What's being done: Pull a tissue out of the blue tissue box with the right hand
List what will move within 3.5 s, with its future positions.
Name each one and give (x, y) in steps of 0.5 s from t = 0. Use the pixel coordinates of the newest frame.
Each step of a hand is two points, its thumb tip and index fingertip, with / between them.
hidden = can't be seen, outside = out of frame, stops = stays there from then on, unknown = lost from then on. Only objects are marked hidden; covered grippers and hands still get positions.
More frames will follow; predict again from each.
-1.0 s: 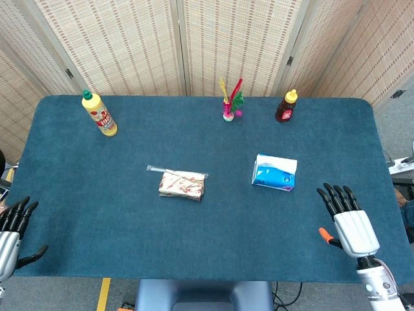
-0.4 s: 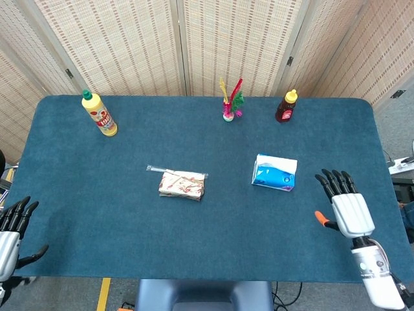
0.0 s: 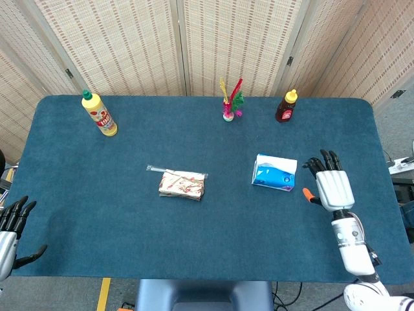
white tissue: (277, 163) (277, 163) (276, 164) (271, 165) (266, 178) (286, 212) (290, 224) (294, 237)
left robot hand: (46, 246)/(36, 201) (47, 246)/(37, 202) (49, 246)/(38, 202) (49, 247)/(39, 203) (50, 248)/(39, 203) (51, 248)/(42, 204) (52, 248)/(44, 204) (53, 249)/(46, 205)
right robot hand: (304, 189)/(303, 167) (284, 175)/(284, 154) (282, 175)/(285, 161) (278, 174)/(281, 163) (276, 190)/(280, 180) (300, 224)/(302, 216) (307, 227)/(306, 204) (314, 230)/(311, 192)

